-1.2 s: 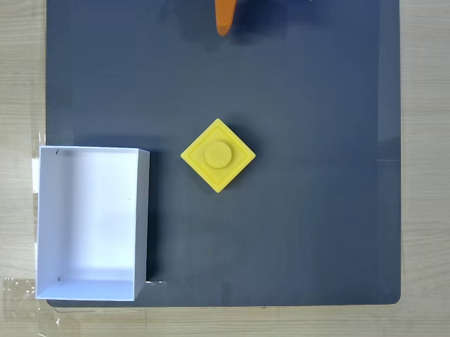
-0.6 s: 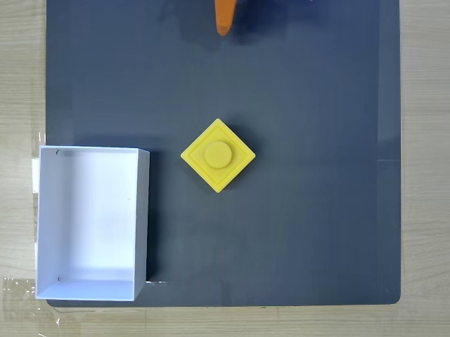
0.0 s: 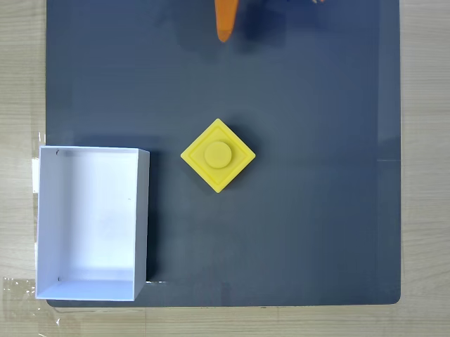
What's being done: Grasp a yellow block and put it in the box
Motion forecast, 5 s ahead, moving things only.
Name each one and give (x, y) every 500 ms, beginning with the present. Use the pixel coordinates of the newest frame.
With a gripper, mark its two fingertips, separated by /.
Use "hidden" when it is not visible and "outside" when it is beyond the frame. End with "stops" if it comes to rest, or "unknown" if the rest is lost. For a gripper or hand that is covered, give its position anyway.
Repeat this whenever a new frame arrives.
yellow block: (218, 155) (218, 155) (218, 155) (218, 155) (218, 155) (224, 164) (180, 226) (77, 290) (46, 259) (81, 242) (96, 227)
gripper: (230, 45)/(230, 46) (228, 87)/(229, 88) (199, 124)/(201, 126) (195, 103)/(245, 165) (206, 131)/(255, 184) (207, 150)/(229, 173) (235, 211)/(253, 242) (46, 271)/(17, 316) (59, 244)/(38, 279) (90, 234)/(77, 265) (108, 213)/(96, 258)

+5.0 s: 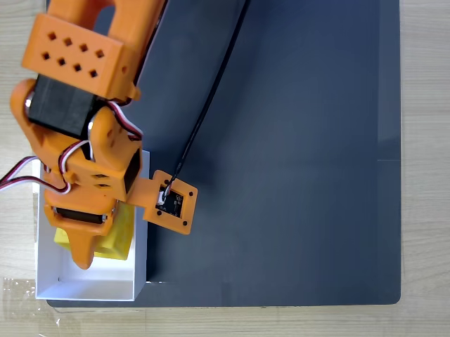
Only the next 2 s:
yellow block: (96, 227) (108, 246) stops
gripper: (108, 213)/(96, 258) (106, 216)/(92, 267) (47, 238)/(36, 252) (166, 128)/(165, 129) (254, 31)/(254, 32)

